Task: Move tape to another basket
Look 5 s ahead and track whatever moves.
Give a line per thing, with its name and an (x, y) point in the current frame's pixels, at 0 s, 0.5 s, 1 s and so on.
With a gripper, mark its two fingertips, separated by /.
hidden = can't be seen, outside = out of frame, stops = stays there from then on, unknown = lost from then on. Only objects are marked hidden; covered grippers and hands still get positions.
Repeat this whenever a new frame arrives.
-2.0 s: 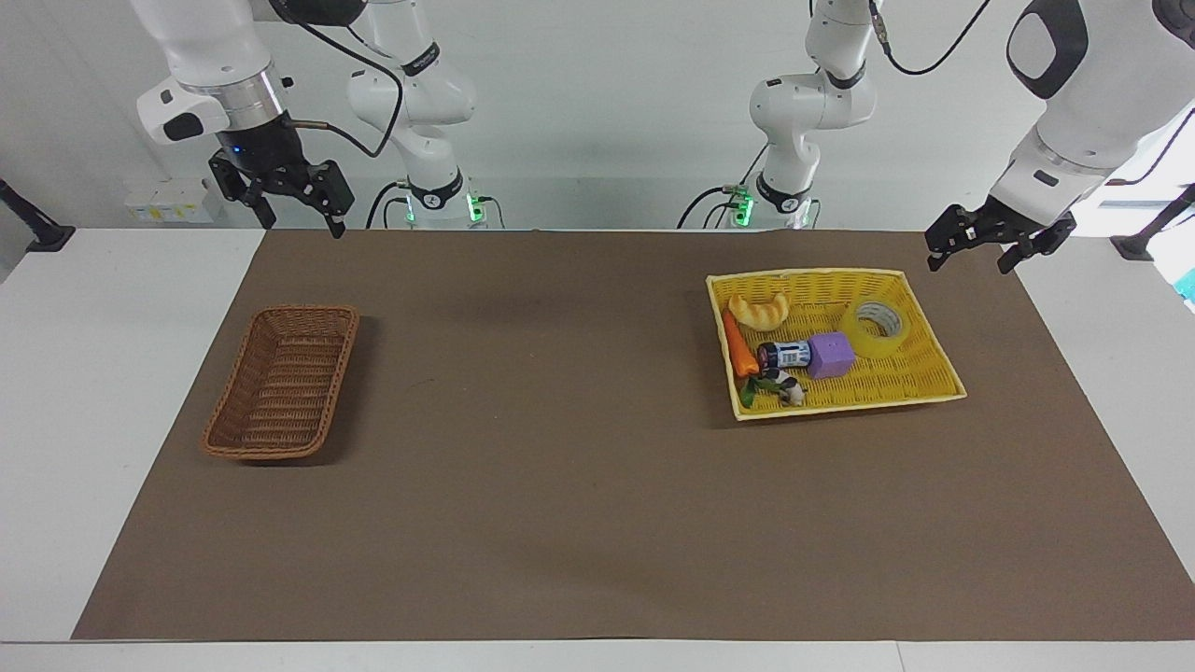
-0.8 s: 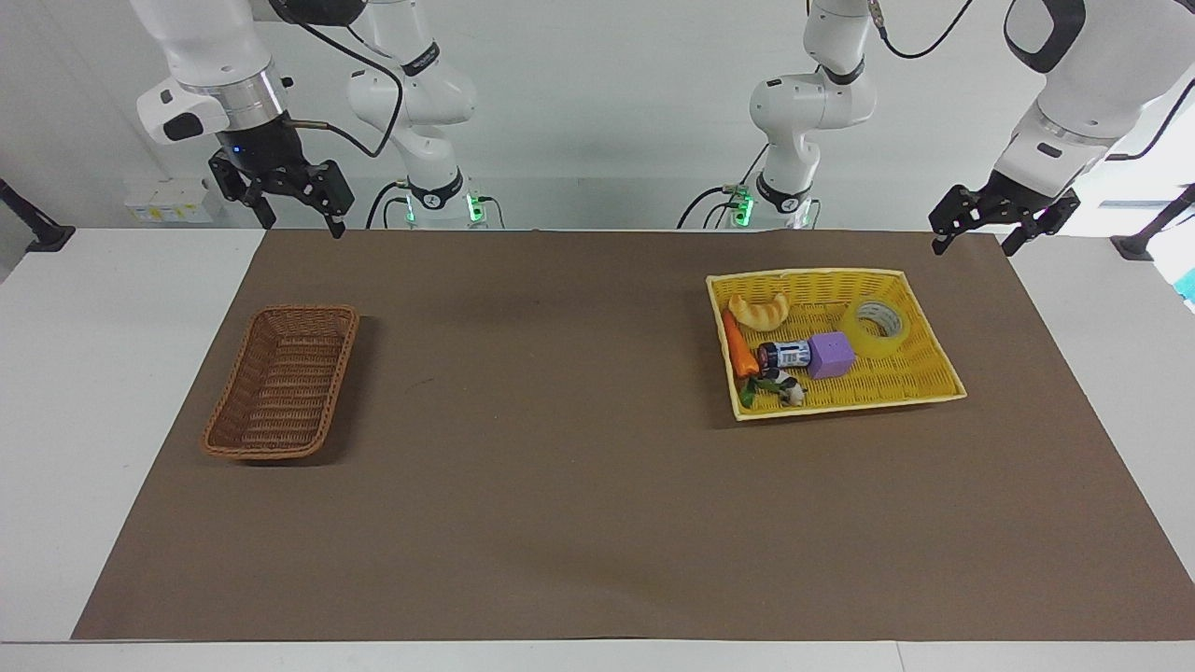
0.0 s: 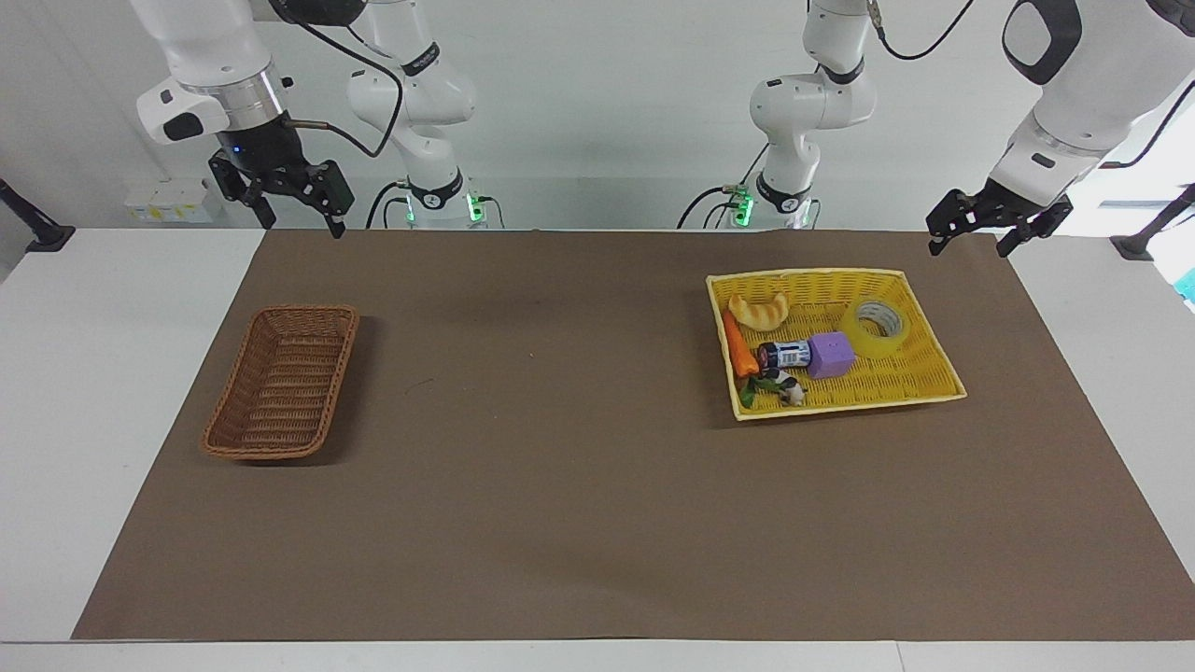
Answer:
yellow tape roll: (874, 327) (874, 327) (874, 327) (874, 327) (874, 327) (873, 327) (868, 325) (868, 321) (888, 301) (909, 292) (867, 284)
robot's left gripper: (943, 251)/(1004, 248) (950, 250)/(995, 228) (948, 260)/(983, 231) (931, 279)/(962, 250) (893, 304)/(917, 275) (871, 316)/(889, 292) (872, 318)/(879, 310) (867, 316)/(873, 309) (901, 292)/(910, 287) (939, 293)/(952, 289) (890, 288)/(903, 287)
robot's right gripper: (273, 225)/(338, 233) (273, 225)/(338, 233) (273, 225)/(338, 233) (273, 225)/(338, 233) (273, 225)/(338, 233) (273, 225)/(338, 233) (273, 225)/(338, 233) (273, 225)/(338, 233) (273, 225)/(338, 233) (338, 232)/(403, 225) (468, 236)/(527, 219)

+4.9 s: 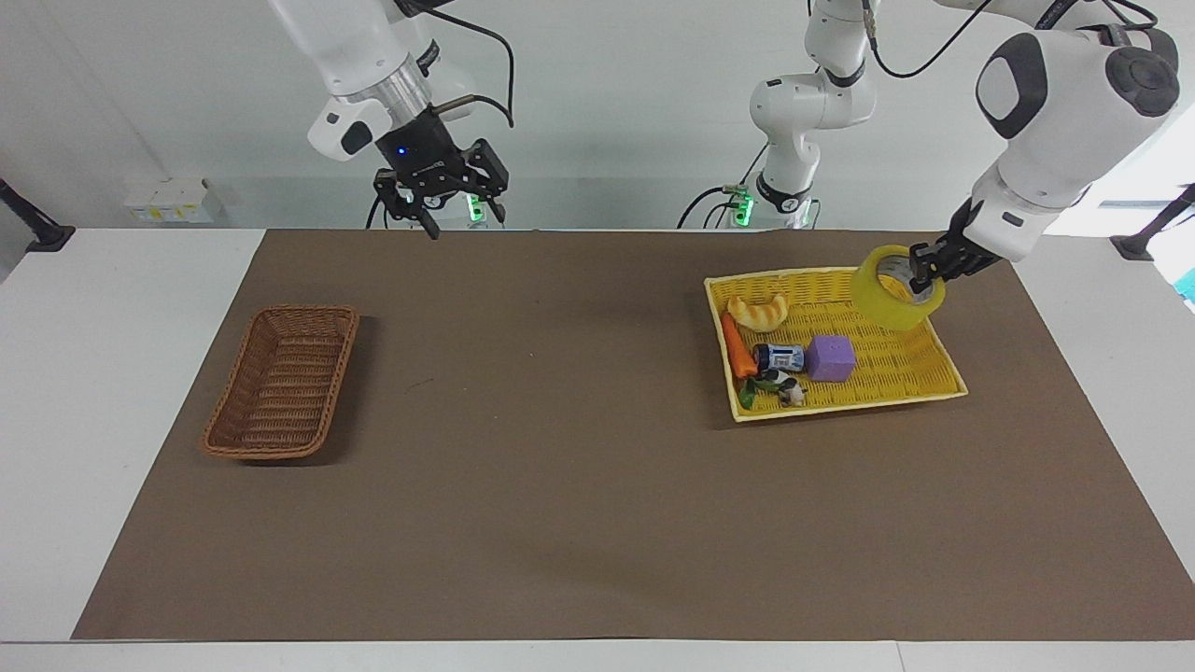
yellow tape roll: (898, 287) (780, 272) (706, 259) (643, 250) (622, 247) (610, 244) (600, 246) (567, 262) (404, 276) (308, 309) (279, 366)
robot's left gripper: (918, 289)/(931, 287) (805, 279)/(819, 280) (724, 268)/(737, 270) (663, 254)/(677, 258) (644, 251)/(657, 255) (630, 250)/(642, 254) (624, 232)/(671, 247) (723, 219)/(772, 229) (814, 248)/(869, 243) (943, 249)/(1001, 248) (954, 247)/(1018, 245)
robot's right gripper: (439, 234)/(500, 218) (533, 242)/(587, 226) (590, 254)/(639, 237) (599, 256)/(645, 236) (590, 259)/(634, 237) (591, 252)/(615, 239) (593, 253)/(593, 253) (566, 254)/(566, 254) (427, 263)/(427, 263) (339, 298)/(339, 298) (300, 362)/(300, 362)

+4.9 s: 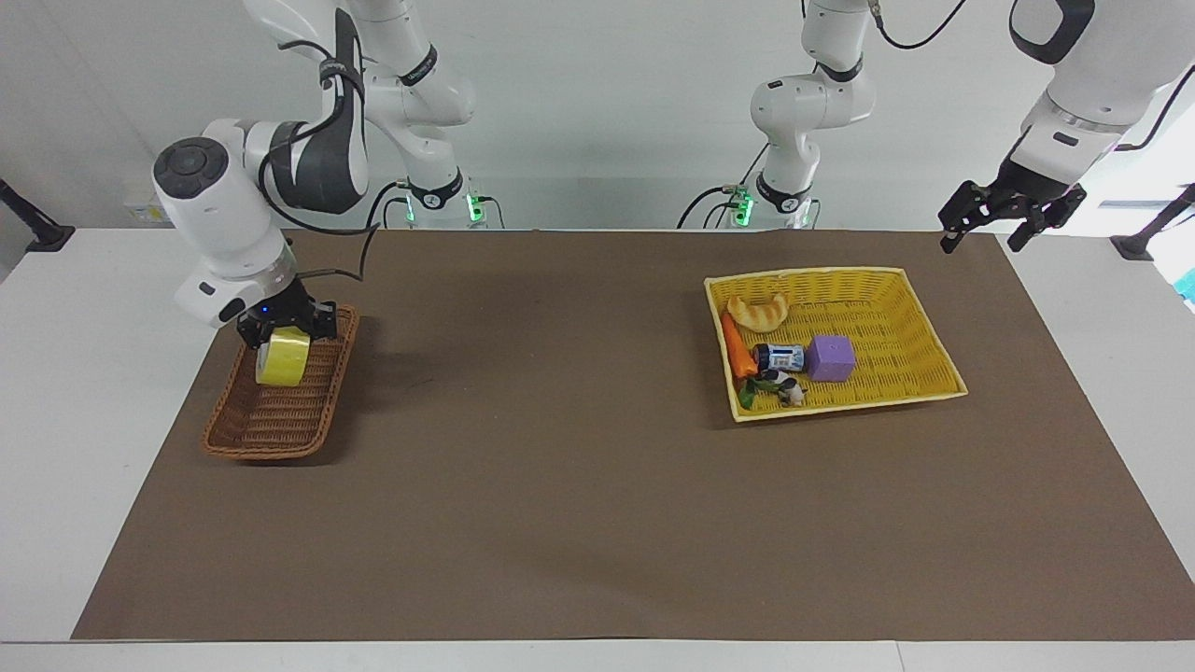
yellow tape roll: (282, 357) (272, 391) (279, 396) (295, 389) stops
robot's right gripper: (308, 348)/(308, 348) (292, 386)/(292, 386) (290, 389)/(297, 388) (276, 385)/(328, 378) (277, 372)/(338, 366) (308, 347)/(372, 350) (331, 277)/(394, 288) (287, 209)/(351, 223) (285, 198)/(346, 209) (280, 205)/(345, 210) (274, 211)/(340, 216)

